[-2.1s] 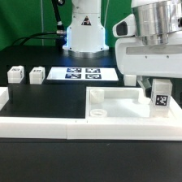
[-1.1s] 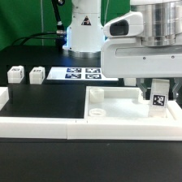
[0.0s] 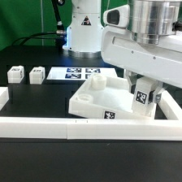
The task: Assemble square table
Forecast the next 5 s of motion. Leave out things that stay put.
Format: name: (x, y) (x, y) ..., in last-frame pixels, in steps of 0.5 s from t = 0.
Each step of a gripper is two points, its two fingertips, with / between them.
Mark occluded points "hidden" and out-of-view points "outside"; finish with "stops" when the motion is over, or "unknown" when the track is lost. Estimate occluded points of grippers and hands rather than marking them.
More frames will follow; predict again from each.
white square tabletop: (114, 98) (117, 101) (119, 104) stops
white tagged table leg: (144, 97) (148, 97) (150, 98) stops
gripper: (138, 95)/(151, 100) (131, 93)/(159, 104) (130, 93)/(159, 104) (132, 85)/(164, 94) (137, 53)/(173, 55) (137, 61)/(169, 59) (136, 68)/(165, 66) (126, 69)/(153, 68) (123, 67)/(148, 68) (120, 72)/(144, 73) (121, 76)/(144, 78)

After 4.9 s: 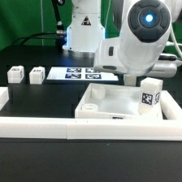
white tagged table leg: (130, 77) (132, 77) (132, 77) (126, 67) (120, 57) (116, 50) (107, 45) (97, 43) (85, 53) (72, 63) (73, 65)
gripper: (119, 74)/(143, 76) (122, 76)/(145, 78) (128, 77)/(138, 78) (127, 77)/(137, 78) (108, 46)/(120, 46) (106, 49)/(118, 49) (94, 35)/(108, 35) (89, 42)/(105, 42) (78, 42)/(95, 42) (63, 49)/(80, 51) (62, 48)/(80, 48)

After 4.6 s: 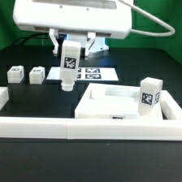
white square tabletop: (119, 104) (119, 104) (119, 104) (119, 104) (119, 104) (119, 104) (120, 104) (120, 103) (115, 101) (97, 100) (93, 100)
white tagged table leg: (150, 98) (150, 98) (150, 98) (150, 98) (150, 98) (150, 98) (151, 98) (151, 97) (150, 91) (134, 82) (131, 82)
white tagged table leg: (70, 65) (74, 65) (79, 66) (88, 73) (97, 78) (89, 81) (89, 84) (92, 88) (97, 90) (106, 90) (103, 91)
gripper: (62, 56)/(79, 58) (62, 49)/(80, 50) (66, 52)/(84, 52) (77, 66)/(94, 65) (89, 74)/(105, 72) (80, 74)/(96, 73) (78, 76)/(94, 76) (83, 83)/(99, 82) (86, 85)/(101, 85) (98, 87)/(113, 86) (96, 88)/(111, 87)

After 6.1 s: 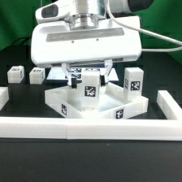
white square tabletop: (96, 100) (96, 100) (96, 100) (96, 100) (96, 100) (96, 100) (96, 100) (96, 100) (101, 100) (110, 100) (115, 101)
white tagged table leg: (133, 85) (133, 85) (133, 85) (133, 85) (133, 85) (133, 85) (133, 85) (134, 85) (138, 86) (147, 86) (153, 89)
white tagged table leg: (90, 92) (93, 93) (93, 93) (93, 93) (93, 93) (93, 93) (93, 93) (94, 93) (96, 93) (99, 92) (99, 92)
gripper: (76, 88)/(98, 86) (70, 89)/(105, 86) (70, 89)/(105, 87) (81, 69)/(117, 64) (85, 71)/(120, 65) (79, 76)/(116, 76) (79, 77)/(115, 77) (81, 85)/(116, 86) (91, 86)/(107, 86) (90, 88)/(105, 89) (92, 86)/(100, 90)

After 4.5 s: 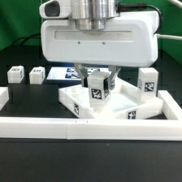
white square tabletop: (110, 100) (115, 101) (115, 101) (115, 101) (115, 101) (115, 101) (115, 101) (112, 100) (96, 100) stops
white tagged table leg: (147, 86) (153, 89) (153, 89) (153, 89) (153, 89) (153, 89) (152, 88) (150, 87) (132, 81) (130, 81) (130, 81)
white tagged table leg: (99, 92) (99, 92) (103, 93) (106, 93) (106, 93) (105, 93) (103, 93) (105, 93) (115, 94) (116, 95) (116, 95)
gripper: (90, 88)/(105, 89) (92, 86)/(100, 90) (101, 86)/(104, 90) (101, 85)/(108, 91) (94, 84)/(123, 90) (87, 88)/(123, 87) (97, 87)/(112, 88) (103, 86)/(112, 90) (118, 87)/(121, 93) (116, 85)/(125, 96) (109, 84)/(139, 90)

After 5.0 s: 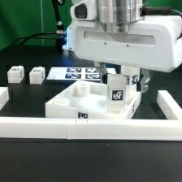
white tagged table leg: (116, 95) (116, 95) (116, 95) (107, 94) (107, 94) (117, 95) (117, 95) (118, 96) (118, 96) (118, 96) (121, 96)
gripper: (109, 84)/(139, 90) (101, 89)/(136, 88) (102, 90)/(130, 88) (101, 89)/(117, 88) (91, 87)/(104, 89) (112, 87)/(121, 92) (112, 87)/(117, 92) (107, 87)/(127, 96) (106, 89)/(138, 94) (104, 93)/(139, 91) (112, 91)/(128, 92)

